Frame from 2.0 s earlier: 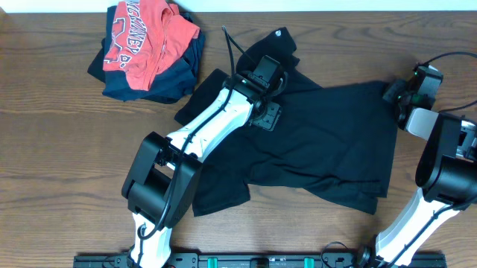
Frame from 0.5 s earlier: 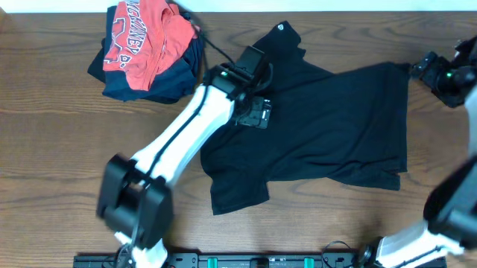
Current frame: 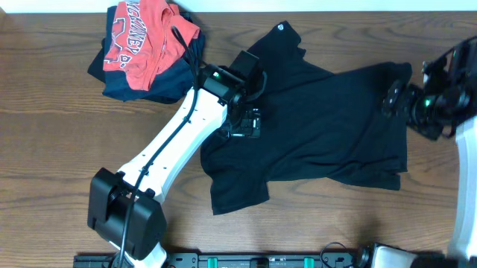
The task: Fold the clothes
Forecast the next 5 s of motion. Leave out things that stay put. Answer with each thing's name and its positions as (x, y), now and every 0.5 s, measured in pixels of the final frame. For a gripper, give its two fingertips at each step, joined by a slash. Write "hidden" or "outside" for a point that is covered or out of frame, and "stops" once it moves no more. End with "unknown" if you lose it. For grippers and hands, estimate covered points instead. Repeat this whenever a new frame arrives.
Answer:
black t-shirt: (303, 123) (303, 123) (303, 123) (303, 123) (303, 123) (304, 120) (304, 120) (305, 121) (305, 117) (305, 110) (308, 110)
robot's left gripper: (214, 129)/(250, 132) (188, 176)/(224, 168) (199, 210)/(227, 206) (213, 210)/(227, 208) (222, 207)/(223, 207) (230, 183)/(230, 183) (230, 182)/(231, 182) (231, 181)/(232, 181) (223, 171)/(224, 170) (208, 152)/(209, 152) (213, 110)/(214, 110)
robot's right gripper: (378, 103)/(407, 120) (366, 142)/(395, 158) (365, 145)/(394, 160) (366, 145)/(395, 160) (369, 151)/(398, 167) (375, 162)/(401, 180) (381, 170)/(405, 188) (382, 174)/(394, 182) (397, 168)/(398, 169) (405, 170)/(405, 170) (404, 145)/(404, 145)

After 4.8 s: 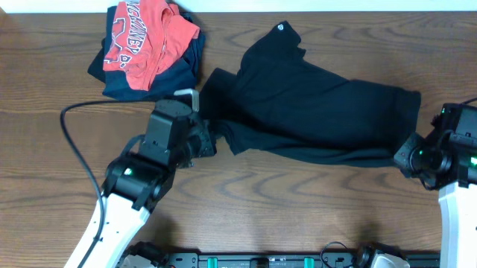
black t-shirt: (306, 108) (311, 112) (311, 112) (311, 112) (311, 112) (311, 112) (316, 114) (324, 117) stops
robot's left gripper: (209, 125)/(210, 125) (225, 94)/(226, 94) (235, 84)/(239, 84) (218, 91)/(249, 90) (199, 112)/(232, 114) (196, 113)/(229, 114) (194, 116)/(227, 117) (193, 119)/(226, 121) (200, 108)/(233, 116) (216, 129)/(217, 129) (213, 140)/(214, 141)
robot's right gripper: (405, 155)/(405, 155) (406, 150)/(406, 150) (411, 143)/(411, 143) (400, 131)/(425, 150) (351, 139)/(380, 150) (342, 142)/(364, 153) (361, 145)/(381, 159) (395, 127)/(417, 145) (387, 76)/(419, 89) (373, 69)/(400, 78) (366, 69)/(393, 78)

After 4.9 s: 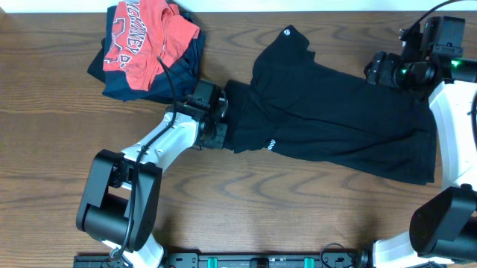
black t-shirt: (324, 117) (323, 118) (323, 118) (323, 118) (323, 118) (323, 118) (323, 118) (311, 126) (301, 133) stops
robot's left gripper: (214, 138)/(215, 138) (214, 142)/(215, 143) (204, 168)/(205, 168) (206, 169)/(207, 169) (225, 118)/(226, 118) (233, 132)/(234, 132) (228, 137)/(228, 137) (218, 155)/(219, 156) (208, 178)/(208, 178) (205, 134)/(223, 136) (232, 63)/(255, 67)
robot's right gripper: (367, 69)/(394, 78) (365, 71)/(393, 80) (365, 71)/(393, 80) (365, 71)/(393, 80) (363, 74)/(390, 83) (362, 75)/(390, 84) (362, 75)/(390, 84) (362, 74)/(390, 83) (361, 73)/(390, 82) (352, 85)/(382, 89) (367, 66)/(404, 68)

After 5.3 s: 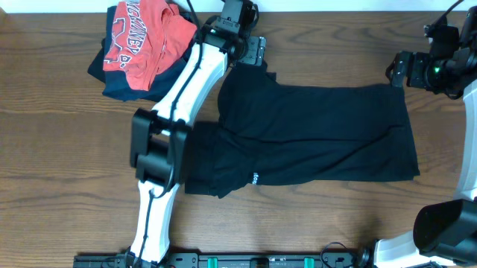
robot's left gripper: (233, 45)/(259, 50) (228, 36)/(256, 42) (229, 45)/(253, 51) (235, 52)/(252, 56) (243, 56)/(251, 58) (241, 54)/(256, 58) (242, 56)/(245, 57) (240, 68)/(240, 68) (238, 66)/(239, 66) (244, 68)/(245, 68) (244, 68)/(245, 68)
robot's right gripper: (388, 71)/(427, 78) (379, 73)/(417, 77) (376, 76)/(414, 80) (377, 76)/(414, 80) (376, 76)/(414, 80) (376, 76)/(414, 80) (376, 76)/(414, 80) (376, 76)/(412, 80) (368, 77)/(401, 81) (372, 86)/(399, 91) (393, 87)/(393, 87)

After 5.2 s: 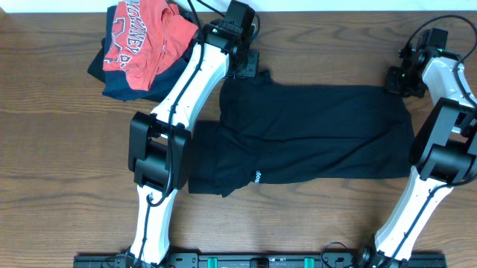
black t-shirt: (301, 134) (303, 134) (298, 148) (296, 154) (295, 155) (295, 155) (295, 155) (295, 155) (299, 154) (305, 153) (306, 152)
robot's left gripper: (244, 68)/(245, 68) (238, 72)/(239, 72) (222, 111)/(223, 111) (210, 154)/(210, 155) (193, 158)/(223, 165) (209, 91)/(247, 96) (203, 73)/(241, 75) (193, 70)/(231, 71) (192, 72)/(230, 73) stops
robot's right gripper: (392, 90)/(392, 90) (411, 86)/(411, 86) (404, 120)/(404, 120) (395, 142)/(395, 142) (393, 142)/(398, 143) (394, 129)/(421, 142) (388, 136)/(422, 151) (384, 143)/(413, 154) (395, 150)/(395, 150) (414, 140)/(414, 141) (395, 123)/(395, 123)

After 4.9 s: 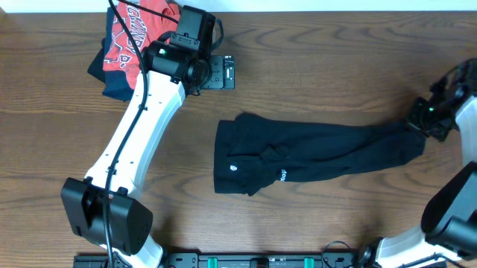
black t-shirt: (310, 152) (291, 152) (283, 153) (283, 153) (283, 153) (283, 153) (283, 153) (283, 153) (283, 153) (283, 153) (279, 148)
robot's left gripper: (189, 73)/(228, 74) (190, 72)/(228, 74) (190, 72)/(228, 74) (189, 72)/(228, 73) (181, 71)/(220, 72) (175, 71)/(214, 71) (175, 95)/(213, 96) (207, 136)/(236, 144) (202, 150)/(227, 155) (224, 160)/(241, 157) (240, 169)/(243, 169)
robot's right gripper: (406, 125)/(407, 126) (344, 117)/(346, 118) (313, 129)/(322, 130) (328, 127)/(343, 129) (319, 144)/(319, 144) (275, 152)/(282, 151) (281, 114)/(315, 113) (302, 109)/(336, 109) (304, 110)/(338, 109) (303, 108)/(338, 107) (303, 105)/(337, 103)

